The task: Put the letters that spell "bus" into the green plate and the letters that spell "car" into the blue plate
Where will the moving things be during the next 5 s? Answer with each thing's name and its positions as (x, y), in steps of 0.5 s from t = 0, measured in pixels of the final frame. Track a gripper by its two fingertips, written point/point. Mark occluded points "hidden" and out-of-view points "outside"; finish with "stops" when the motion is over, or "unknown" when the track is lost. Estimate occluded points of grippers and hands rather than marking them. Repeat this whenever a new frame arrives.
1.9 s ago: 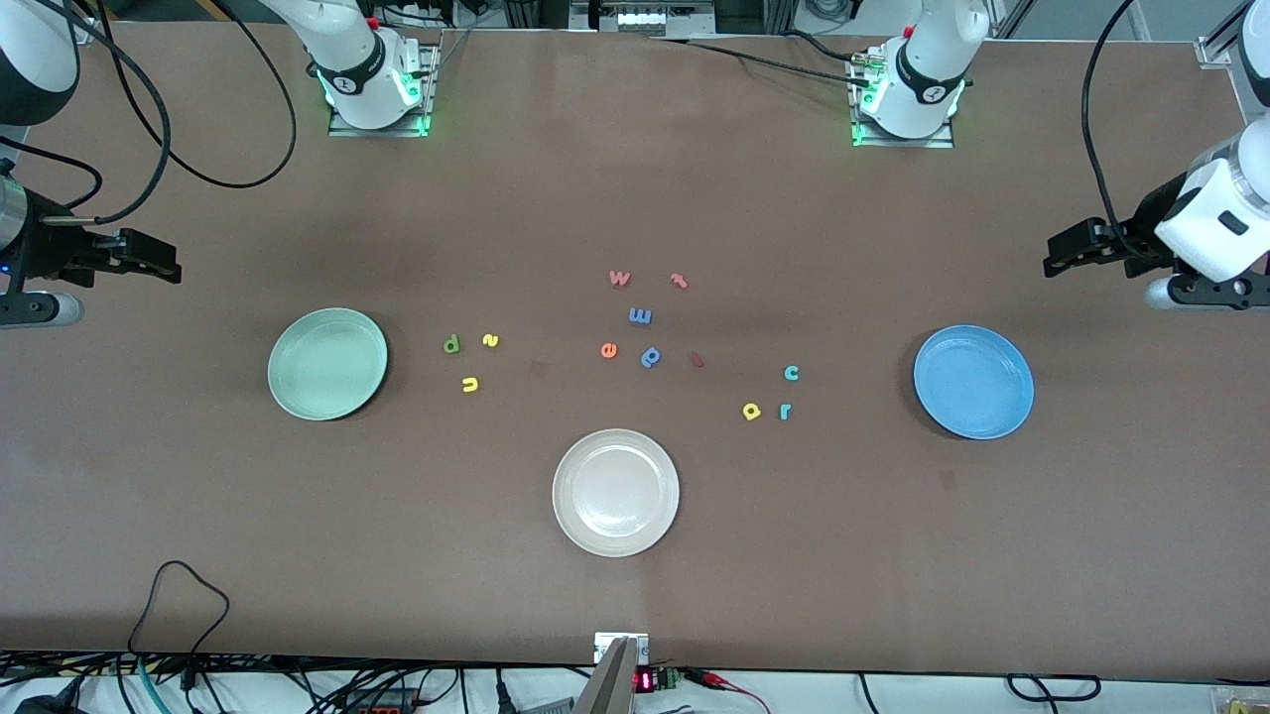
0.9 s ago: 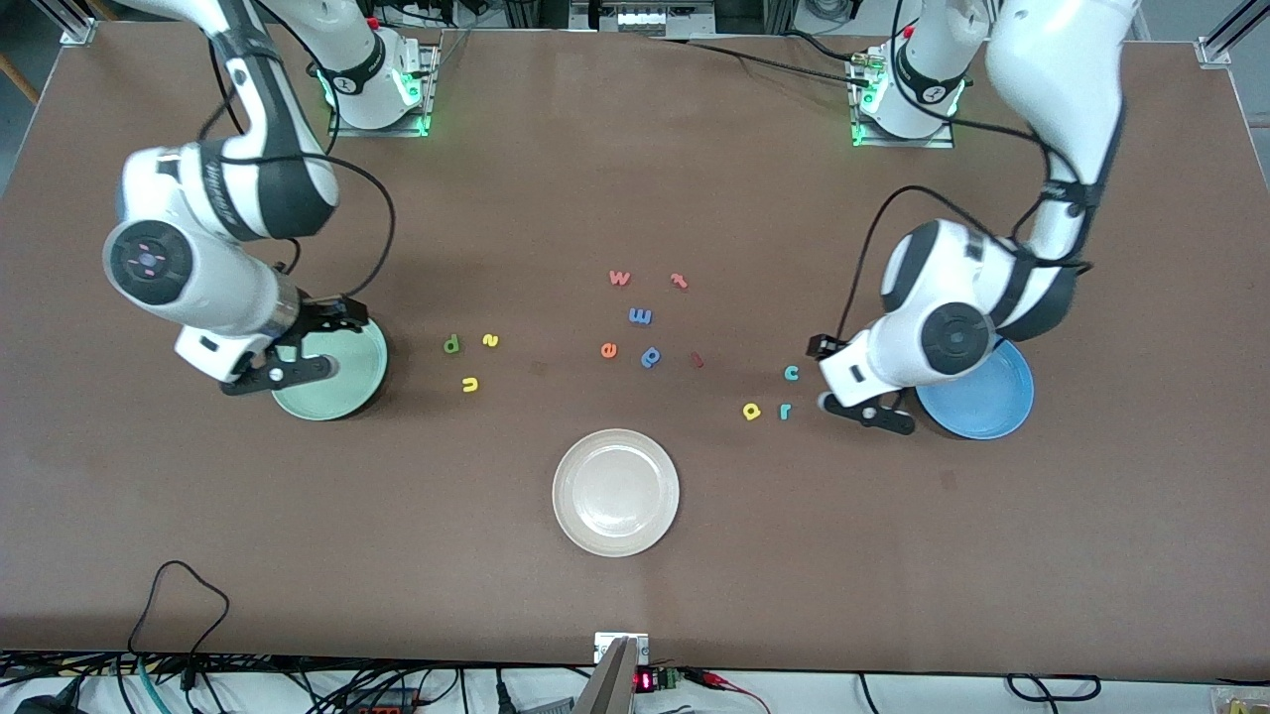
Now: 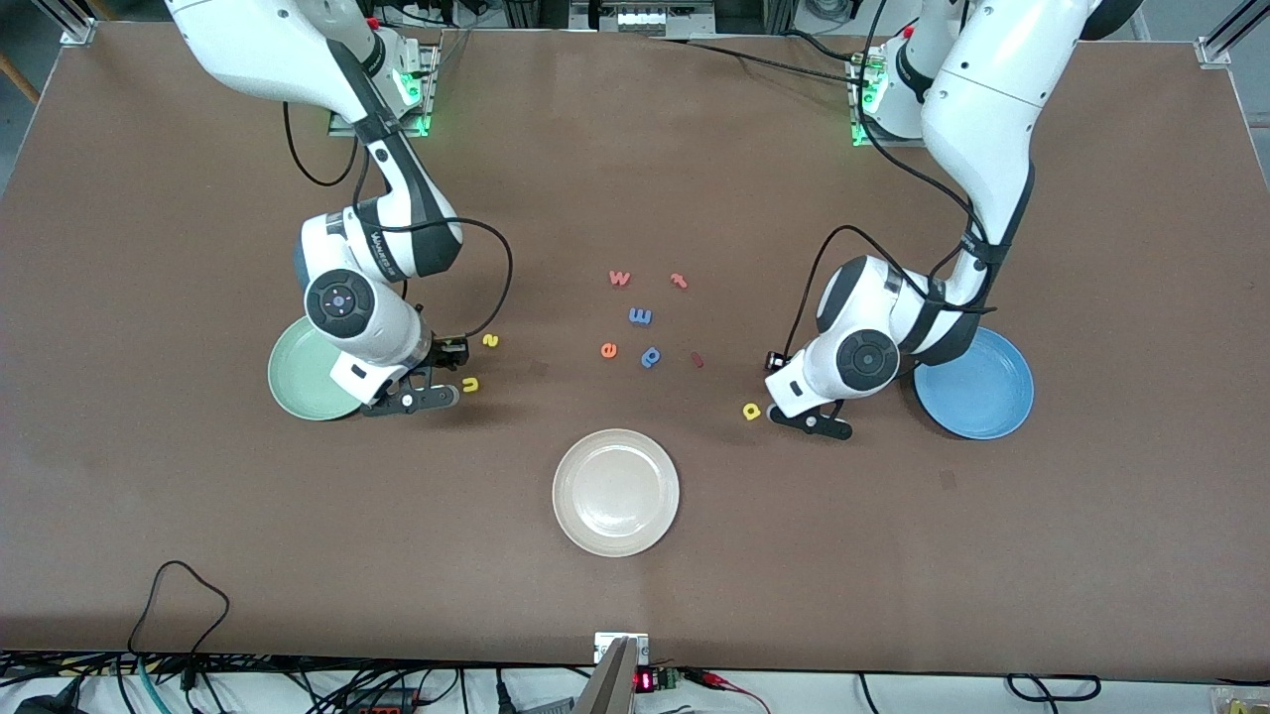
yellow letter u: (470, 385) (470, 385) (470, 385) (470, 385) (470, 385) (470, 385) hidden hidden (341, 351) hidden hidden
left gripper: (456, 375)/(456, 357) (466, 388)/(466, 370) (469, 391)/(469, 374) (470, 391)/(470, 376) (470, 391)/(470, 377) (461, 392)/(461, 378) (441, 394)/(441, 380) (387, 375)/(387, 362) (351, 355)/(352, 341) (399, 355)/(403, 339) (438, 355)/(444, 337)
right gripper: (788, 379)/(794, 361) (788, 379)/(794, 364) (792, 381)/(798, 367) (798, 383)/(804, 369) (860, 392)/(865, 378) (938, 398)/(942, 383) (946, 391)/(950, 375) (911, 396)/(915, 381) (860, 406)/(864, 390) (821, 412)/(827, 396) (790, 416)/(796, 401)

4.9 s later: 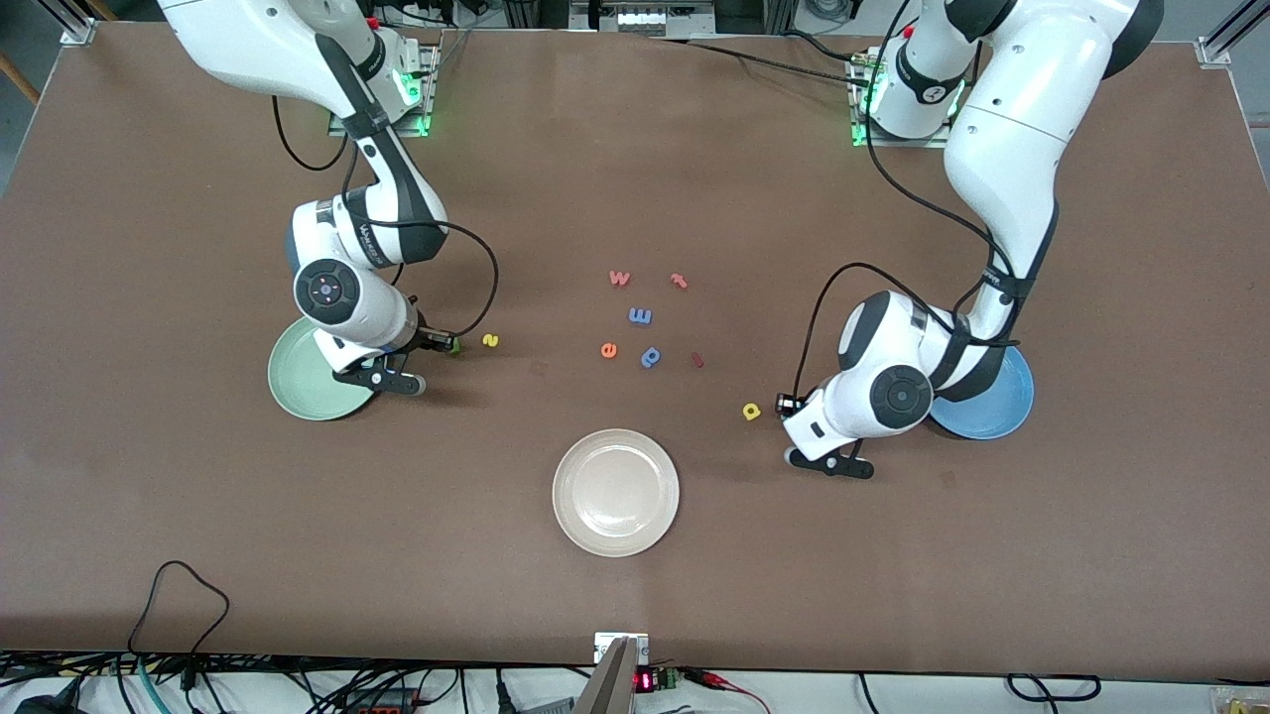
green letter b: (453, 343) hidden hidden hidden hidden hidden hidden hidden hidden hidden (361, 341)
left gripper: (437, 355)/(442, 337) (445, 353)/(451, 335) (450, 351)/(454, 335) (450, 351)/(454, 337) (450, 351)/(454, 337) (450, 351)/(454, 337) (420, 350)/(424, 337) (350, 349)/(352, 335) (340, 348)/(340, 333) (387, 344)/(387, 327) (455, 339)/(455, 321)
right gripper: (792, 416)/(798, 401) (786, 417)/(792, 401) (782, 418)/(788, 403) (782, 417)/(788, 404) (783, 418)/(789, 406) (811, 423)/(817, 411) (893, 427)/(898, 415) (982, 411)/(986, 399) (972, 385)/(976, 371) (934, 392)/(939, 377) (829, 401)/(835, 385)

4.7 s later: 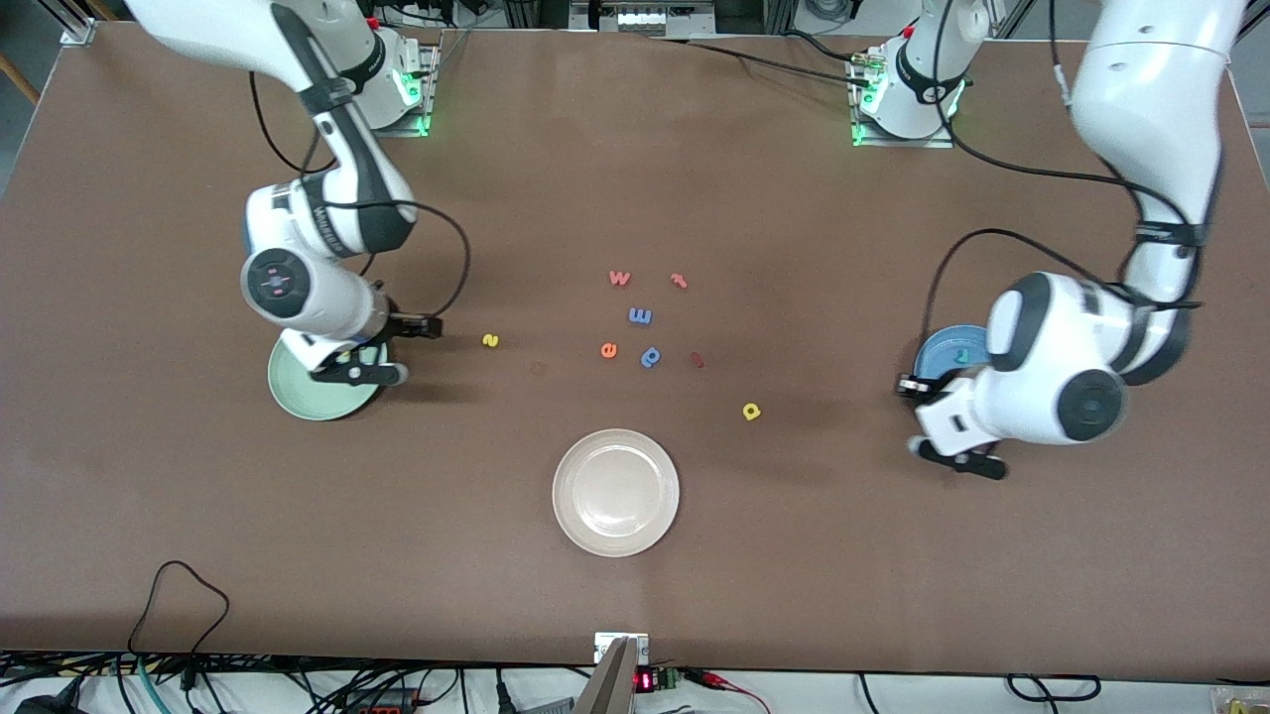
yellow letter s: (490, 339) (490, 339) (490, 339) (490, 339) (490, 339) hidden hidden hidden hidden (343, 361) (343, 361)
left gripper: (417, 339)/(417, 321) (476, 339)/(476, 321) (488, 345)/(488, 329) (490, 347)/(490, 332) (490, 347)/(490, 333) (449, 348)/(449, 334) (381, 349)/(381, 335) (328, 353)/(328, 339) (277, 319)/(276, 300) (213, 279)/(211, 257) (193, 265)/(190, 245)
right gripper: (903, 397)/(909, 381) (787, 404)/(793, 388) (760, 410)/(766, 395) (751, 415)/(756, 400) (748, 416)/(754, 403) (748, 416)/(754, 403) (747, 416)/(753, 404) (746, 416)/(752, 405) (834, 421)/(839, 409) (931, 421)/(935, 409) (968, 391)/(972, 379)

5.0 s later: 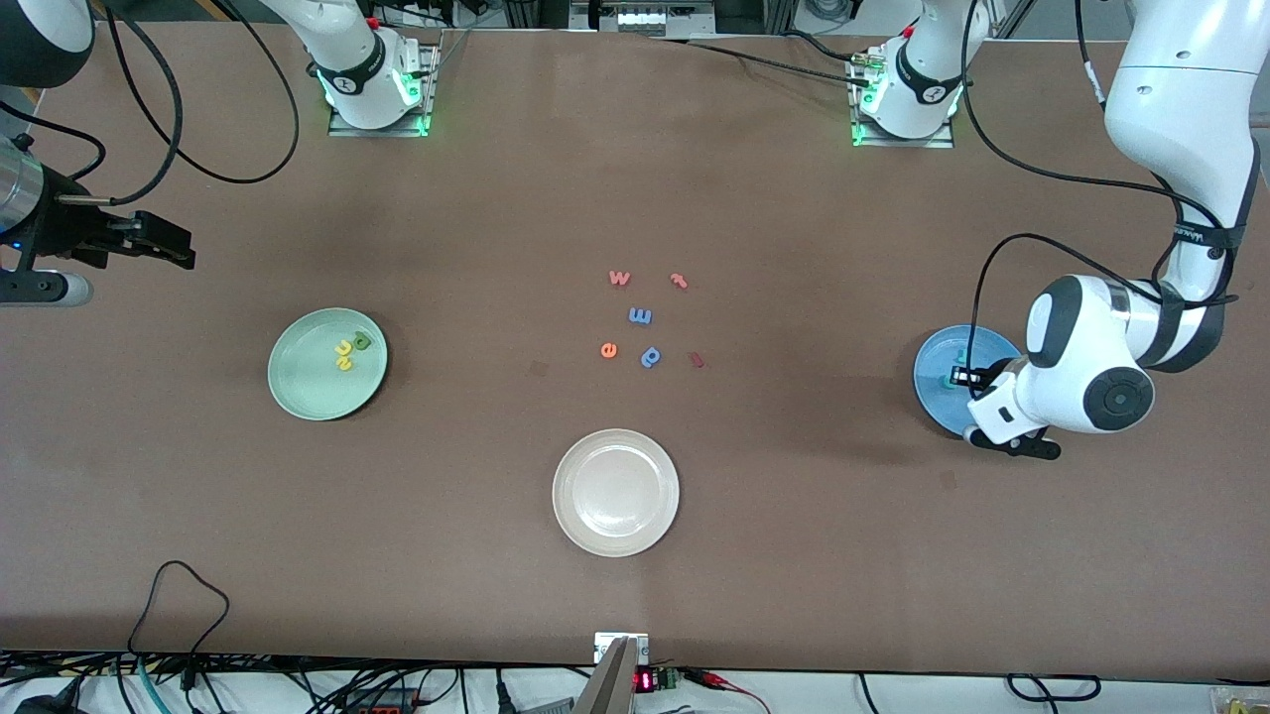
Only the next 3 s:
right gripper: (966, 391)/(970, 379) (980, 393)/(984, 379) (983, 397)/(987, 381) (985, 405)/(989, 387) (1042, 411)/(1044, 390) (1066, 377)/(1068, 356) (1063, 325)/(1066, 303)

